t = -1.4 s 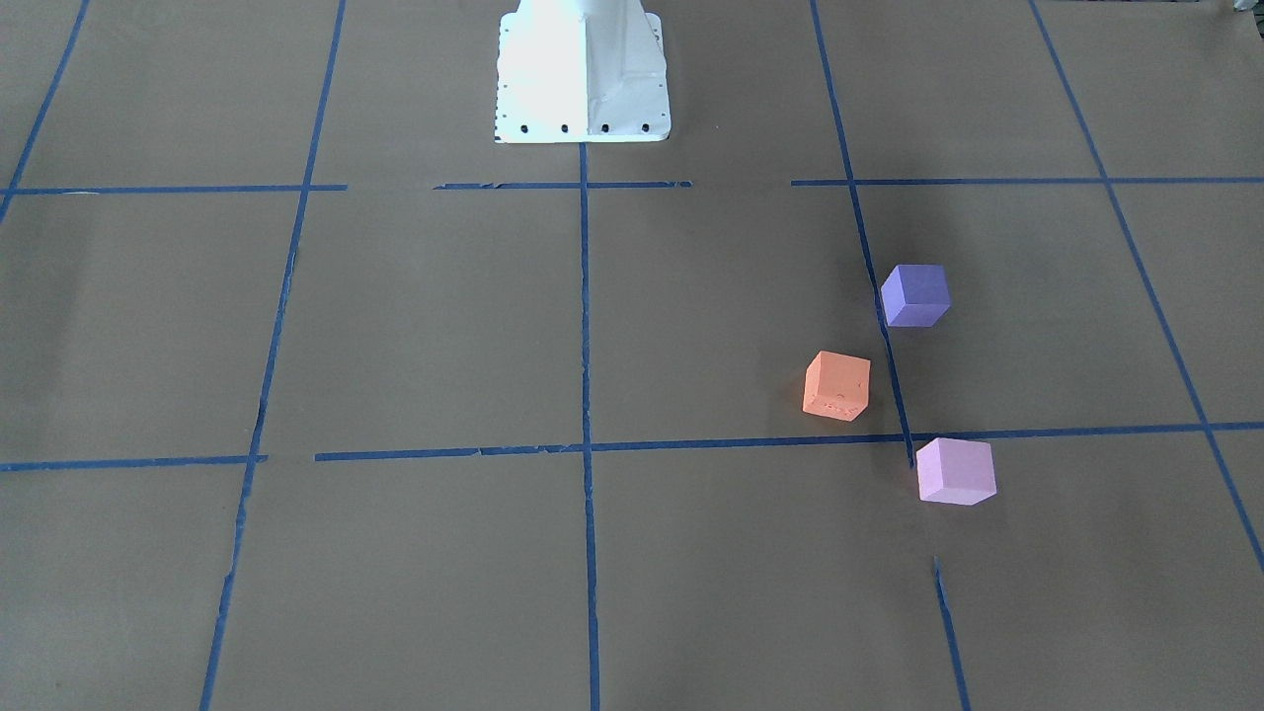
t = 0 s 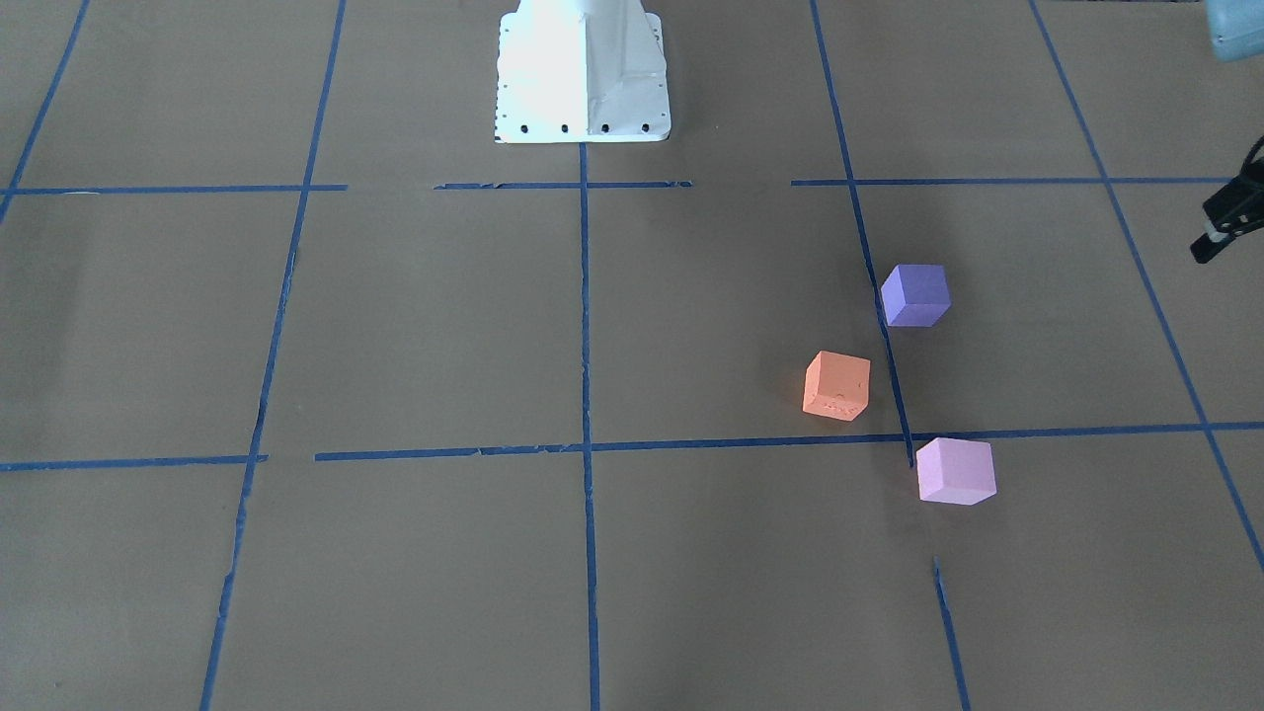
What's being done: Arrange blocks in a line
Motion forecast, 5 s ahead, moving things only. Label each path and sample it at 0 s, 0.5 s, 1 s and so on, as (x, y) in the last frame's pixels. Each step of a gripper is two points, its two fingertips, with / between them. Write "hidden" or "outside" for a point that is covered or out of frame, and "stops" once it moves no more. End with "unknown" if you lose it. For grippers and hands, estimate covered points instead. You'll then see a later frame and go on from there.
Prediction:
robot's left gripper: outside/(1203, 256) (1083, 290)/(1001, 272) (987, 329)/(907, 311) (928, 346)/(855, 327) (910, 366)/(840, 347) (898, 375)/(830, 359) (883, 381)/(816, 368) (866, 379)/(802, 366) (864, 380)/(799, 367) stops

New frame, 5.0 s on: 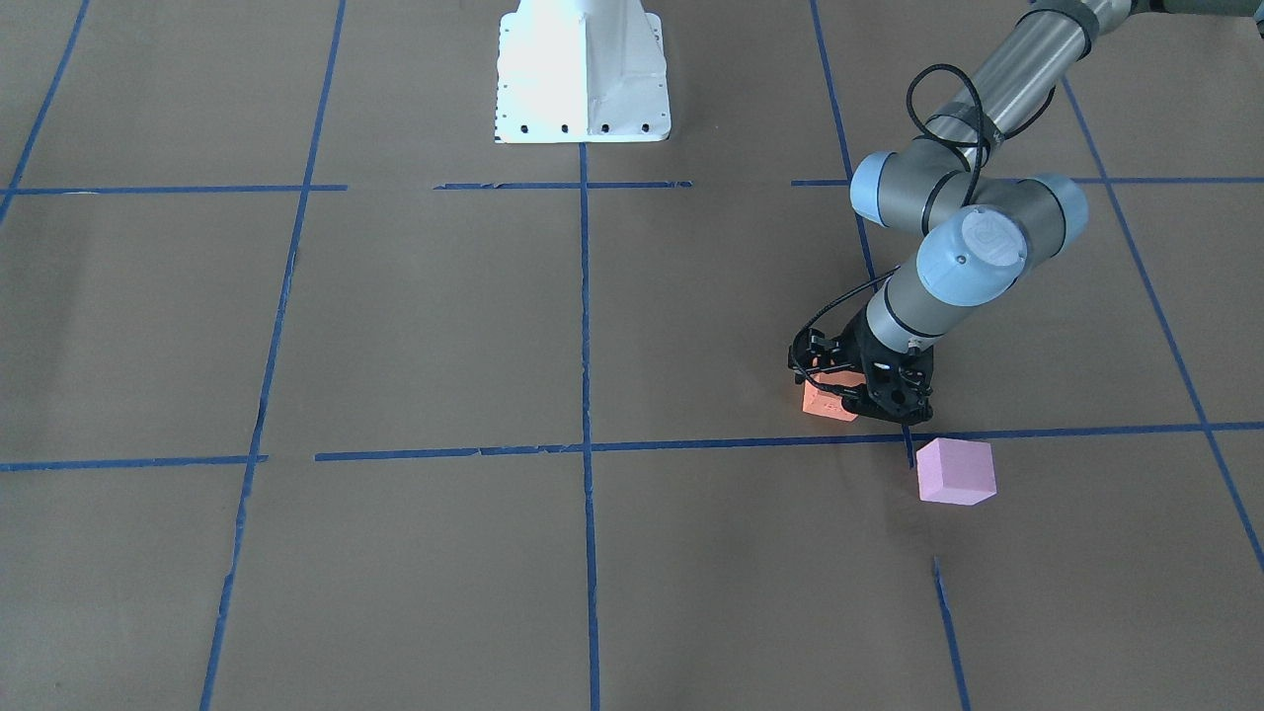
orange block: (837, 385) (874, 375) (911, 364) (946, 355) (970, 355) (978, 358) (966, 363) (953, 369) (944, 373) stops
robot's left gripper: (863, 389)/(800, 375) (860, 395)/(819, 387) (904, 382)/(858, 375) (968, 351)/(918, 347) (993, 346)/(948, 343) (998, 362)/(956, 360) (985, 375)/(944, 374) (960, 370)/(920, 369) (965, 369)/(918, 367) (976, 368)/(912, 366) (985, 370)/(920, 367)

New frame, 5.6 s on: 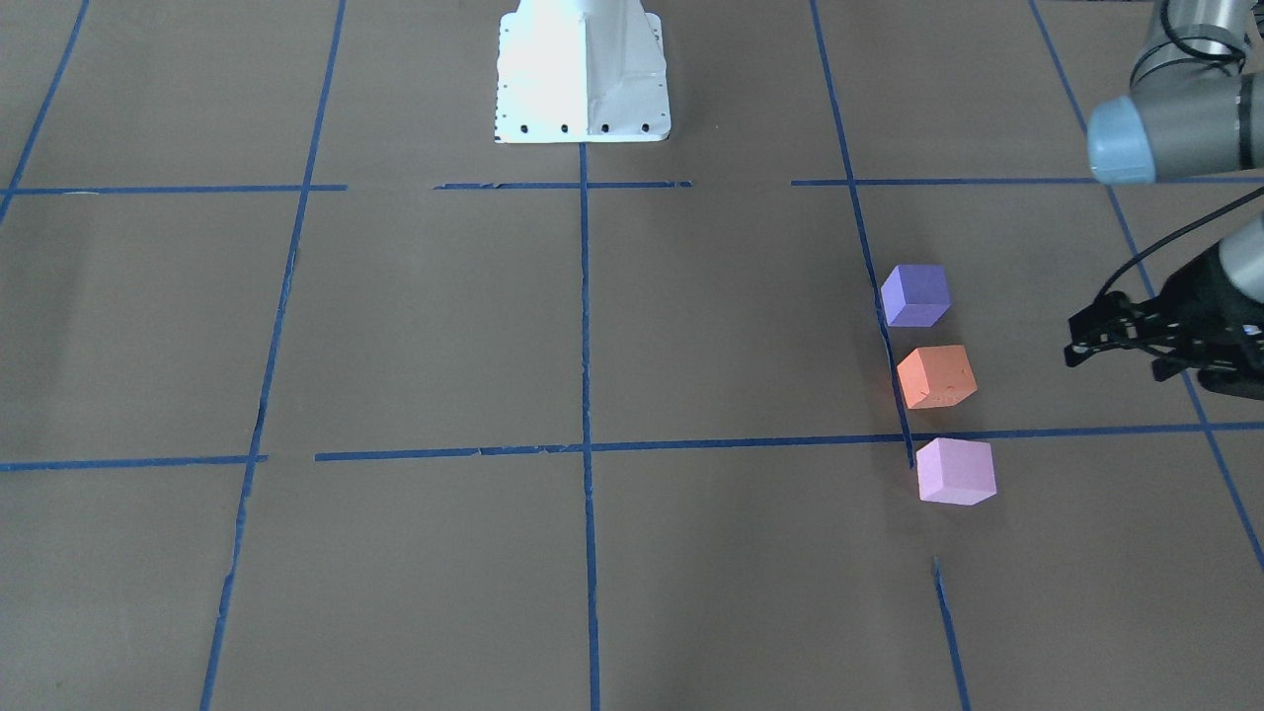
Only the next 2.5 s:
robot's left gripper: (1152, 370)/(1071, 357) outside outside outside outside outside

